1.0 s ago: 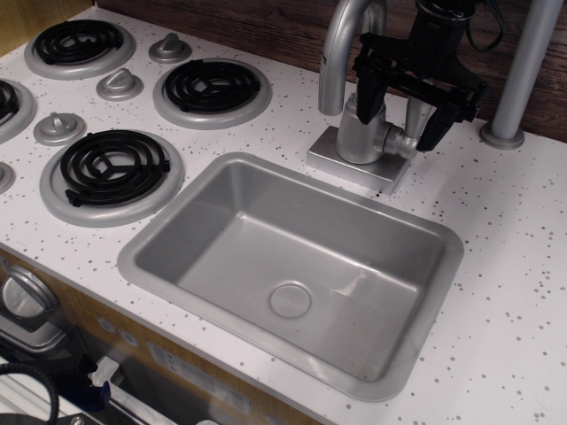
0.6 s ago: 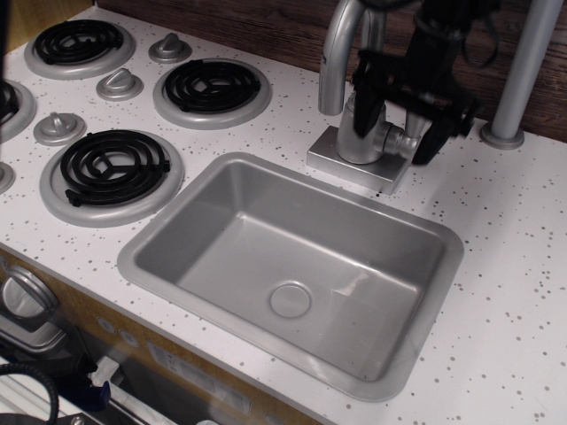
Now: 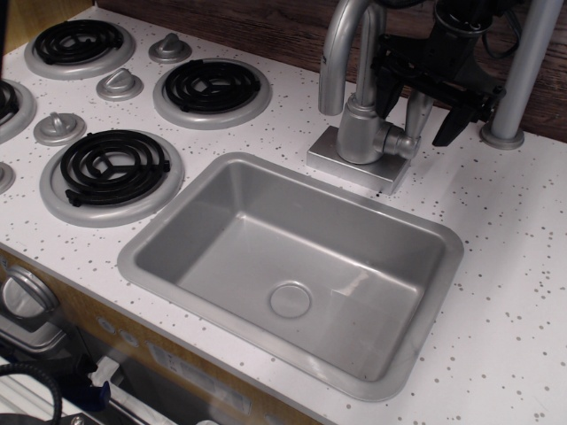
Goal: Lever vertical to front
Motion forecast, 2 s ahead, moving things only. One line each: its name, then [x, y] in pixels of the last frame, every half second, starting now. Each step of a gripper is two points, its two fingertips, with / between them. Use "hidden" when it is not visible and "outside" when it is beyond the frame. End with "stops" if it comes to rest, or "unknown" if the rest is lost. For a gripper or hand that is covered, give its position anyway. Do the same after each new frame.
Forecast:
silver faucet lever: [414, 124] [414, 124] [414, 124] [405, 139] [396, 155]
black robot gripper: [381, 118]/[438, 145] [395, 89]/[446, 114] [408, 94]/[432, 106] [396, 127]/[415, 136] [383, 160]/[398, 166]

